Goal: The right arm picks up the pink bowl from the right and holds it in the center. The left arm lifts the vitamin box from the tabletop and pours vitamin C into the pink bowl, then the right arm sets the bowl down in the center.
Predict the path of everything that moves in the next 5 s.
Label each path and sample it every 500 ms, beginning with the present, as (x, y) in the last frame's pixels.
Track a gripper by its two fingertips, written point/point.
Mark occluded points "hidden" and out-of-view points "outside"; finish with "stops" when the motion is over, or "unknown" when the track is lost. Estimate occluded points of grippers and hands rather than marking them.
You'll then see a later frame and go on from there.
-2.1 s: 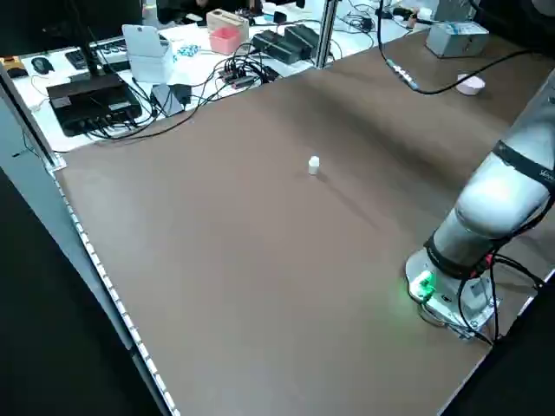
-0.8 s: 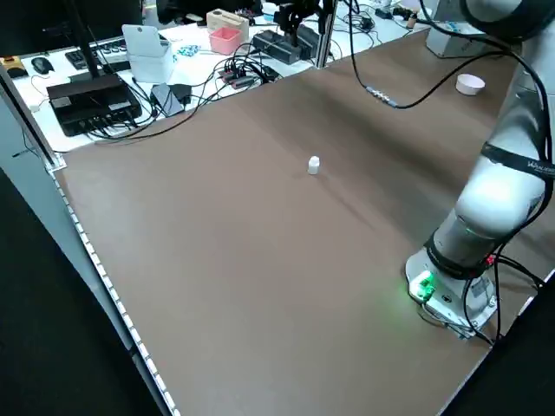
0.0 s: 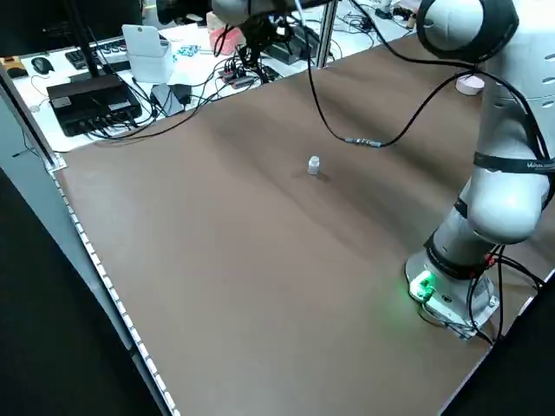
left gripper: (251, 70)/(250, 56) (267, 89)/(260, 76) (283, 107)/(270, 97) (299, 126)/(280, 117) (305, 150)/(289, 137) (307, 168)/(294, 152) (311, 175)/(300, 157) (317, 175)/(306, 156) (317, 173)/(309, 159) (318, 171)/(312, 161) (324, 158)/(319, 152)
right gripper: outside outside outside outside outside (485, 35)/(496, 36) (482, 46)/(492, 47) (478, 63)/(487, 64) (478, 69)/(485, 70) (478, 76)/(483, 77) (478, 80)/(482, 81)

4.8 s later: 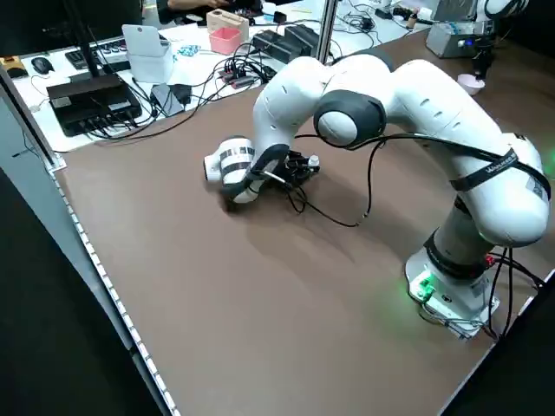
pink bowl: (470, 84) (471, 84) (471, 83) (472, 83) hidden hidden hidden hidden hidden (425, 64) (425, 62)
left gripper: (318, 170)/(313, 163) (332, 141)/(327, 134) (346, 112)/(340, 106) (360, 86)/(355, 80) (380, 73)/(375, 67) (400, 59)/(395, 53) (416, 48)/(411, 43) (422, 46)/(417, 40) (428, 43)/(423, 38) (432, 41)/(427, 36) (434, 40)/(429, 35)
right gripper: (478, 80)/(482, 81) (478, 80)/(482, 81) (478, 80)/(482, 81) (477, 80)/(480, 81) (471, 75)/(473, 76) (464, 71)/(466, 72) (457, 67)/(460, 68) (450, 65)/(453, 65) (443, 62)/(446, 63) (439, 60)/(441, 61) (438, 58)/(441, 59)

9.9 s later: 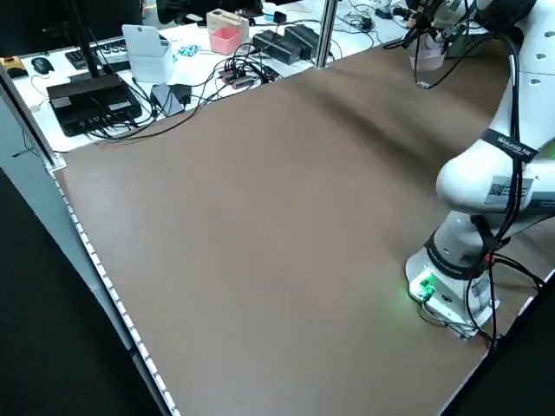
left gripper: (437, 38)/(428, 36) (438, 38)/(428, 34) (438, 38)/(428, 34) (438, 38)/(428, 34) (437, 37)/(427, 34) (436, 36)/(426, 35) (436, 35)/(427, 34) (438, 35)/(429, 34) (432, 33)/(424, 30) (408, 47)/(401, 42) (373, 72)/(366, 67)
right gripper: (441, 55)/(444, 55) (441, 55)/(444, 55) (441, 54)/(444, 55) (440, 53)/(443, 54) (440, 52)/(443, 52) (440, 50)/(442, 51) (440, 50)/(442, 51) (440, 50)/(442, 51) (440, 50)/(442, 51) (434, 55)/(437, 56) (425, 64)/(427, 65)

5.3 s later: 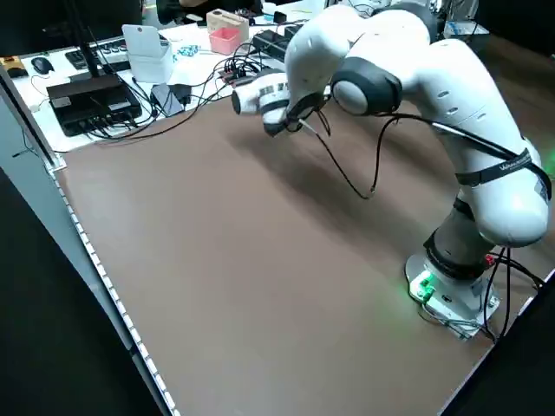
left gripper: (355, 85)/(348, 80) (337, 114)/(330, 109) (319, 144)/(312, 138) (321, 145)/(309, 136) (315, 135)/(301, 124) (307, 122)/(291, 109) (308, 100)/(291, 87) (321, 65)/(304, 54) outside outside outside
right gripper: (420, 68)/(422, 69) (410, 86)/(412, 87) (400, 103)/(402, 104) (397, 105)/(405, 106) (400, 96)/(409, 98) (405, 85)/(415, 87) (408, 79)/(418, 81) outside outside outside outside

